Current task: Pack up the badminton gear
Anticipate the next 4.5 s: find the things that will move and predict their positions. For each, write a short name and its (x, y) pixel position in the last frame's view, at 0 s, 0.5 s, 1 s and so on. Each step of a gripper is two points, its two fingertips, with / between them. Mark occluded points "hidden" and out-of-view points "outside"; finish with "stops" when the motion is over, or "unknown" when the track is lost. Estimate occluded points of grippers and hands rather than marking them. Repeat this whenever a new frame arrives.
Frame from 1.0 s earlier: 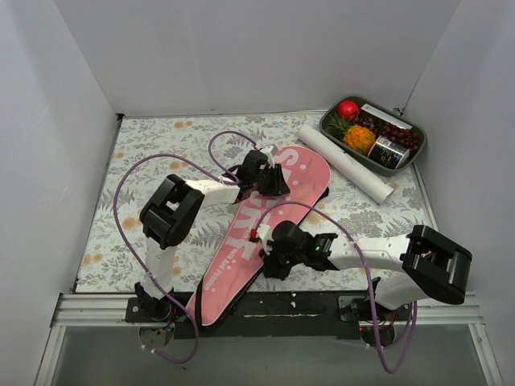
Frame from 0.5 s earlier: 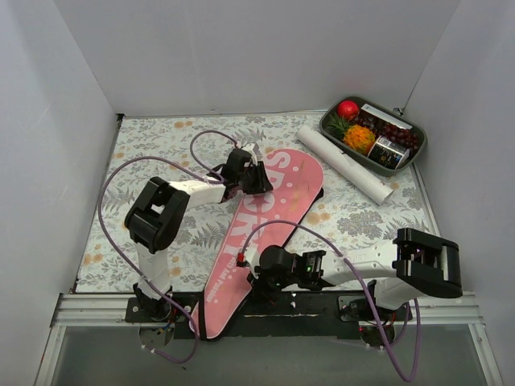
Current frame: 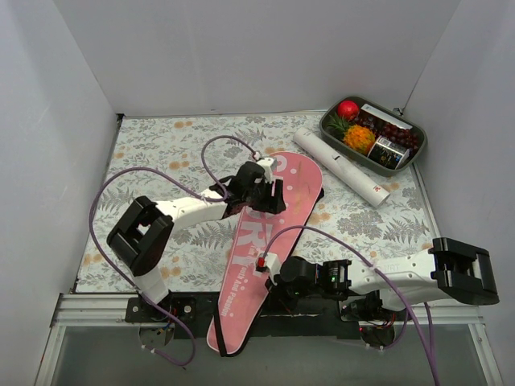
pink racket bag: (266, 240) (266, 240) (267, 240) (269, 240) (259, 224) (251, 210) (246, 202) (244, 198) (243, 193) (240, 192)
robot's left gripper: (269, 204)/(284, 207) (270, 217)/(286, 225) (270, 219)/(281, 224) (273, 221)/(275, 222) (260, 202)/(262, 202) (247, 181)/(249, 181) (245, 178)/(247, 178) (243, 176)/(245, 176) (242, 169)/(246, 168) (227, 160)/(252, 155)
robot's right gripper: (268, 307)/(268, 307) (272, 308)/(272, 308) (273, 309)/(273, 309) (273, 309)/(273, 309) (268, 308)/(268, 308) (253, 308)/(253, 308) (238, 307)/(238, 307) (243, 306)/(253, 293) (272, 257)/(295, 245) (274, 234)/(300, 222)

